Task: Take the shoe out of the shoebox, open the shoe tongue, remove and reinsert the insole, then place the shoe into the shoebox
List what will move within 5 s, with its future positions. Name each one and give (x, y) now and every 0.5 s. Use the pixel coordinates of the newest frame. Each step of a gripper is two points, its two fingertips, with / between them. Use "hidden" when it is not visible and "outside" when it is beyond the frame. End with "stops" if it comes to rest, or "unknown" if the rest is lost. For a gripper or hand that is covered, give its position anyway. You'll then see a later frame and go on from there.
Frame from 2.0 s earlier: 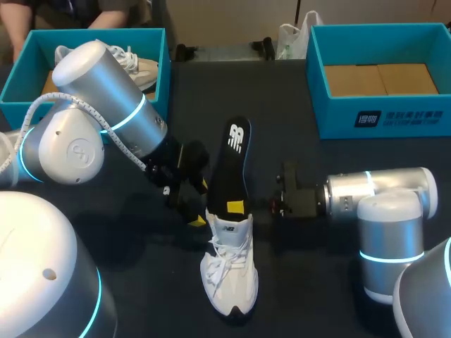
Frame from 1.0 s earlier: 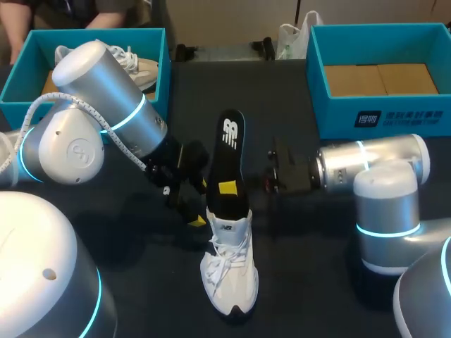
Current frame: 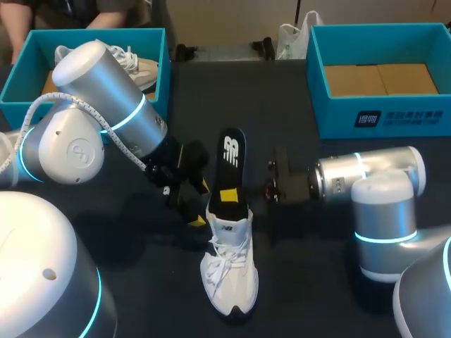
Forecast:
black insole: (229, 191) (228, 205) (229, 205) (228, 208) (228, 217) (228, 226) (228, 228) (229, 235) (229, 237) (230, 240) (230, 243)
robot's right gripper: (221, 197)/(221, 197) (219, 211)/(220, 210) (220, 193)/(222, 190) (220, 188)/(220, 187) (219, 209)/(219, 209) (217, 207)/(219, 205) (220, 192)/(220, 192) (220, 206)/(221, 206) (219, 206)/(222, 203) (219, 197)/(222, 194) (223, 199)/(224, 199)

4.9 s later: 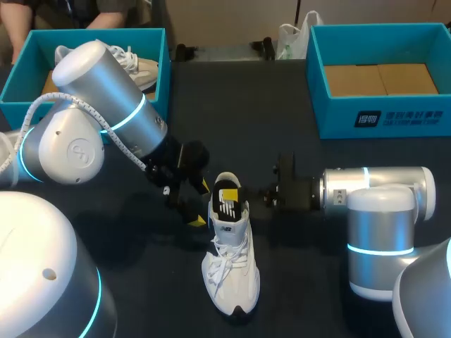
robot's left gripper: (205, 196)/(202, 224) (205, 196)/(202, 224) (205, 196)/(202, 224) (205, 196)/(202, 224) (203, 188)/(194, 217) (175, 155)/(163, 185) (153, 135)/(135, 164) (146, 128)/(125, 157) (124, 104)/(99, 132) stops
robot's right gripper: (223, 196)/(224, 195) (223, 209)/(224, 209) (223, 203)/(229, 199) (232, 194)/(237, 192) (245, 184)/(251, 182) (263, 163)/(267, 162) (270, 154)/(270, 154) (264, 154)/(264, 154) (243, 164)/(243, 164) (233, 168)/(233, 168) (229, 188)/(229, 188)

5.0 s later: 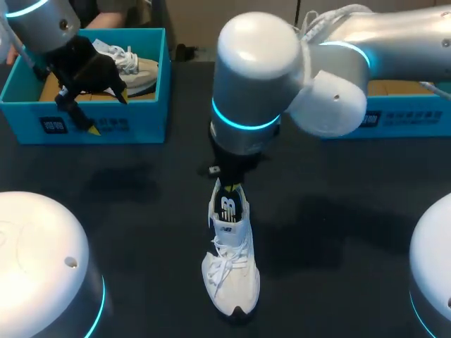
robot's right gripper: (229, 188)/(229, 188) (228, 200)/(228, 200) (234, 206)/(234, 206) (237, 211)/(237, 211) (243, 208)/(243, 208) (240, 215)/(240, 215) (240, 207)/(240, 207) (238, 218)/(238, 218) (231, 209)/(231, 209) (229, 216)/(229, 216) (219, 219)/(237, 219)

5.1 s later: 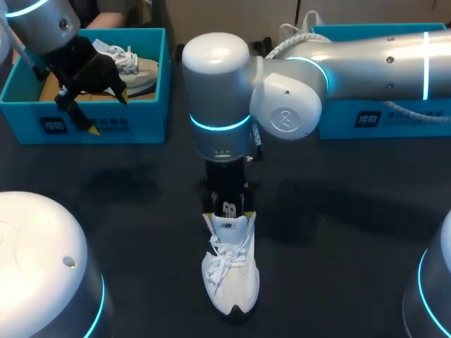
robot's right gripper: (216, 220)/(242, 219) (210, 221)/(249, 220) (211, 226)/(251, 224) (211, 235)/(253, 233) (210, 256)/(253, 254) (226, 253)/(238, 252) (228, 237)/(240, 236) (230, 225)/(240, 223) (228, 217)/(238, 214) (224, 211)/(243, 198) (229, 211)/(245, 182)

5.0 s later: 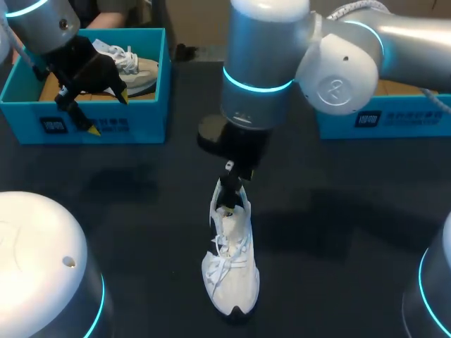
white sneaker: (230, 248) (230, 248) (230, 248) (230, 248) (230, 248) (231, 247) (238, 244) (241, 230) (263, 202) (293, 166) (322, 130)
robot's right gripper: (229, 211)/(245, 182) (225, 193)/(229, 160) (225, 188)/(223, 156) (228, 195)/(223, 165) (230, 201)/(225, 172) (231, 200)/(228, 179) (229, 193)/(228, 187) (238, 174)/(238, 168) (253, 155)/(252, 149) (276, 123)/(276, 117) (309, 86)/(308, 81)

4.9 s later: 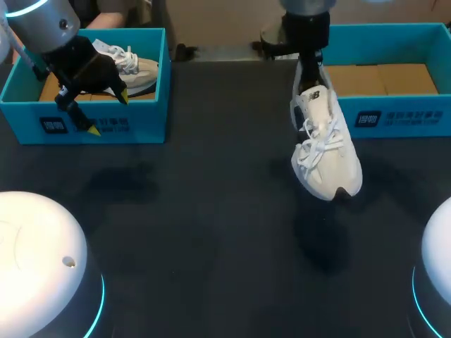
white sneaker: (323, 133) (321, 119) (380, 73) (416, 42) (420, 28) (418, 18) (416, 8) (406, 6) (394, 3) (390, 12) (392, 18)
robot's right gripper: (309, 86)/(307, 81) (312, 79)/(312, 73) (365, 25)/(364, 19) (400, 1)/outside outside outside outside outside outside (449, 7)/outside (450, 11)/outside

